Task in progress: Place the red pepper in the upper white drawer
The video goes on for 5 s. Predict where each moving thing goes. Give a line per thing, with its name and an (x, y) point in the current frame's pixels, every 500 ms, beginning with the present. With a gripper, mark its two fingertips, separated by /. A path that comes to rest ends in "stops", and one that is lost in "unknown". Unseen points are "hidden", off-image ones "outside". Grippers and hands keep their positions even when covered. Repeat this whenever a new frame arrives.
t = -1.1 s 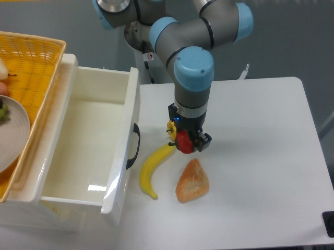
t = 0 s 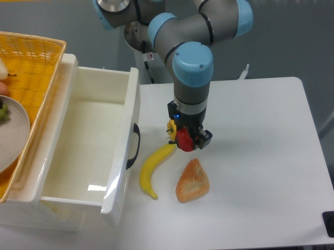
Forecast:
red bell pepper: (185, 140) (182, 141) (171, 141) (157, 134) (140, 129) (122, 123) (107, 119) (99, 118) (93, 120) (87, 125) (86, 127)
gripper: (193, 144)/(183, 135) (191, 145)/(179, 137) (178, 146)/(163, 140) (167, 138)/(150, 134) (134, 136)/(117, 129) (114, 133)/(101, 123) (114, 126)/(105, 115) (106, 122)/(98, 111) (101, 124)/(93, 113) (95, 130)/(87, 118) (94, 133)/(85, 119)

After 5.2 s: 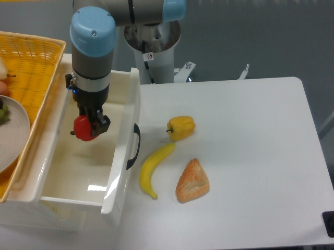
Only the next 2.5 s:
red bell pepper: (85, 128) (101, 131) (108, 132) stops
gripper: (94, 133)/(85, 119) (97, 136)/(85, 117) (96, 137)/(83, 116) (107, 132)/(92, 111) (129, 127)/(107, 103) (155, 123)/(130, 102)

